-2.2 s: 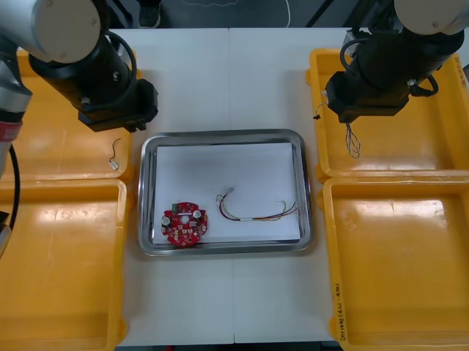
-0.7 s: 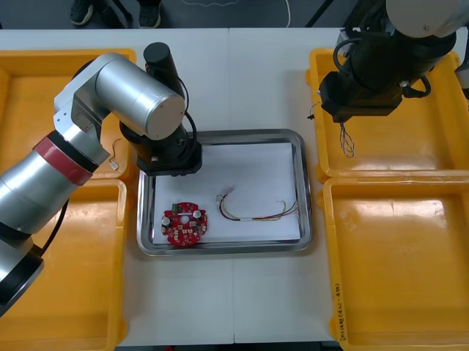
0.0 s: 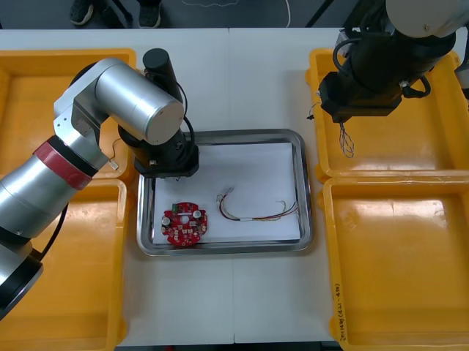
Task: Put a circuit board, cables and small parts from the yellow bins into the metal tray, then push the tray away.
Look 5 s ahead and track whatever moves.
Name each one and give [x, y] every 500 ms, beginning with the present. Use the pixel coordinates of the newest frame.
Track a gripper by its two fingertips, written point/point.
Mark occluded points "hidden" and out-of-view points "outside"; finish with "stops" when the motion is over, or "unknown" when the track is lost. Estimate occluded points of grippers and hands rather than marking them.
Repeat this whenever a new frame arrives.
black and white twisted cable: [332, 119] [328, 120] [306, 132] [273, 143] [257, 156] [245, 170] [239, 175] [236, 178] stops
robot's left gripper: [191, 175]/[169, 176] [191, 160]/[167, 160] [165, 127]/[139, 130] [110, 108]/[83, 114] [90, 113]/[65, 123] [96, 123]/[74, 134] [112, 136]/[91, 145] [116, 145]/[95, 153] [121, 149]/[101, 159] stops
robot's right gripper: [333, 122]/[334, 122] [328, 122]/[329, 122] [307, 132]/[307, 132] [273, 142]/[274, 142] [254, 155]/[255, 155] [241, 169]/[241, 168] [236, 175]/[236, 175] [236, 178]/[236, 177] [233, 187]/[240, 167] [246, 179]/[256, 161] [274, 160]/[288, 142]

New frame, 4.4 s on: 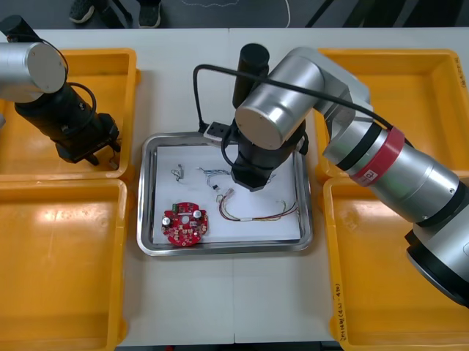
small motor with long hooked wire: [114, 156] [113, 156] [112, 154] [109, 152] [103, 146] [74, 136] [69, 133] [69, 133] [69, 133] [70, 134] [73, 135]
robot's left gripper: [122, 151]/[102, 162] [120, 152]/[103, 161] [111, 151]/[105, 154] [107, 151]/[107, 151] [101, 138]/[101, 138] [69, 128]/[69, 128] [66, 123]/[60, 125] [74, 120]/[52, 128] [75, 130]/[54, 139] [86, 139]/[65, 148] [91, 137]/[71, 146]
robot's right gripper: [244, 184]/[253, 166] [266, 164]/[277, 145] [293, 158]/[311, 142] [338, 190]/[361, 178] [372, 198]/[397, 191] [398, 202]/[425, 199] [421, 197]/[449, 197] [428, 195]/[457, 195] [423, 201]/[450, 202] stops

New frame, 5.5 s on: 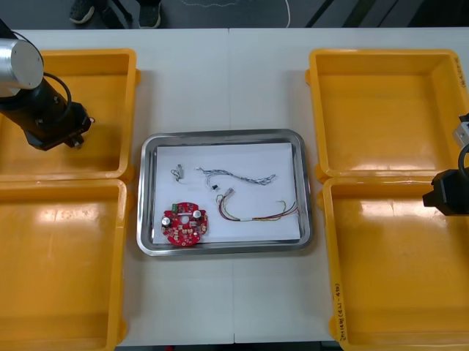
small motor with long hooked wire: [81, 134] [85, 127] [72, 104] [74, 99] [107, 105] [161, 118] [186, 137] [193, 148] [194, 156] [197, 161] [199, 162]
robot's left gripper: [84, 141]/[79, 143] [87, 133]/[83, 135] [72, 110]/[66, 112] [68, 107]/[62, 108] [99, 105]/[93, 106] [158, 121]/[152, 122] [190, 146]/[185, 147] [194, 154]/[188, 154] [193, 164]/[187, 164] [194, 168]/[187, 169] [202, 164]/[179, 166]

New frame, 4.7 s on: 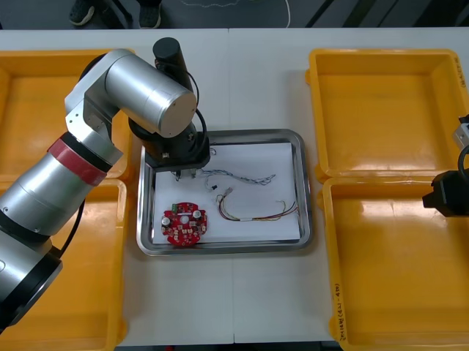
robot's left gripper: [201, 167]/[179, 169] [204, 160]/[181, 161] [196, 141]/[171, 142] [154, 116]/[127, 119] [103, 113]/[74, 117] [58, 138]/[30, 142] [40, 169]/[11, 173] [19, 190]/outside [5, 220]/outside [13, 227]/outside [14, 226]/outside
robot's right gripper: [420, 204]/[447, 204] [420, 204]/[447, 204] [420, 204]/[447, 204] [420, 204]/[447, 204] [420, 204]/[447, 204] [419, 210]/[446, 211] [414, 210]/[440, 209] [373, 202]/[396, 195] [334, 218]/[354, 204] [311, 226]/[327, 205] [284, 240]/[292, 214]

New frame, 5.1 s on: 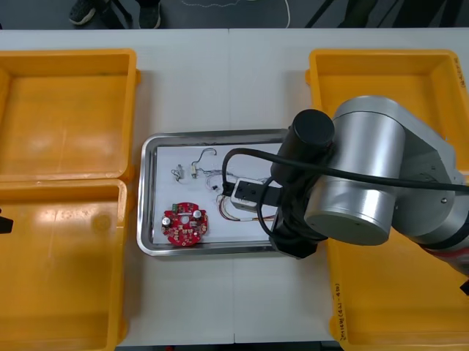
metal tray lined with white paper: [225, 192] [225, 192] [225, 192] [225, 192] [225, 192] [225, 192] [224, 185] [223, 166] [222, 148] [225, 123] [227, 108]
round red circuit board: [185, 224] [185, 224] [185, 224] [185, 224] [185, 224] [184, 224] [184, 216] [184, 198] [185, 180] [187, 152] [189, 134]
red, yellow and black cable: [256, 208] [256, 208] [256, 208] [256, 208] hidden hidden hidden hidden [254, 161] [253, 137] [253, 123]
black and white twisted cable: [236, 178] [236, 178] [236, 178] [236, 178] [236, 178] [236, 178] [235, 171] [233, 154] [232, 137] hidden hidden
small motor with coiled wire: [177, 173] [177, 173] [177, 173] [177, 173] [177, 173] [177, 173] [177, 166] [176, 150] [176, 134] [182, 109] [186, 91]
small motor with long hooked wire: [199, 162] [199, 162] [199, 162] [199, 162] [199, 162] [199, 162] [199, 156] [198, 140] [197, 124] [203, 102] [207, 85]
robot's left gripper: [13, 226]/outside [11, 223]/outside [11, 220]/outside [10, 217]/outside [16, 218]/outside stops
robot's right gripper: [280, 242]/[287, 215] [250, 246]/[253, 219] [245, 252]/[245, 226] [239, 263]/[237, 237] [226, 266]/[225, 241] [224, 260]/[223, 246] [223, 252]/[223, 243] [224, 231]/[224, 224] [226, 204]/[225, 197] [229, 176]/[229, 170] [228, 160]/[228, 154]

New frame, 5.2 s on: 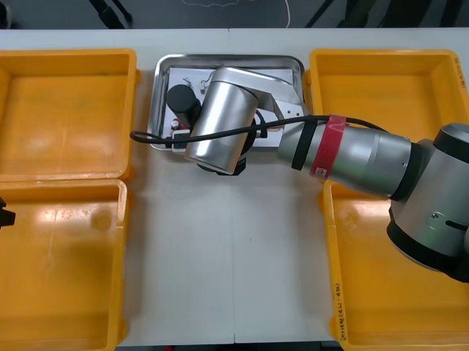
metal tray lined with white paper: [227, 103] [227, 92] [226, 83] [227, 78] [228, 74] stops
round red circuit board: [190, 129] [190, 118] [190, 109] [192, 104] [193, 100] [193, 98] [193, 98] [193, 98] hidden [193, 98] [193, 98]
red, yellow and black cable: [254, 118] [253, 107] [252, 97] [252, 94] [253, 90] [252, 89] [252, 88] [252, 88] [252, 88] hidden [252, 88]
black and white twisted cable: hidden [237, 84] [236, 76] [238, 72] [239, 69] [239, 67] [239, 67] hidden hidden [239, 67] [239, 67]
small motor with coiled wire: [188, 85] [187, 75] [186, 67] [188, 63] [189, 58] [189, 57] [189, 57] hidden hidden [189, 57] [189, 57]
small motor with long hooked wire: [209, 80] [208, 71] [206, 63] [208, 59] [210, 54] [210, 53] [210, 53] [210, 53] hidden [210, 53] [210, 53]
robot's right gripper: [227, 154]/[227, 149] [227, 142]/[227, 137] [227, 129]/[227, 124] [229, 124]/[229, 119] [226, 121]/[226, 116] [225, 119]/[225, 114] [226, 126]/[225, 105] [221, 127]/[221, 104] [220, 139]/[222, 116] [243, 144]/[250, 120] [290, 161]/[303, 139]

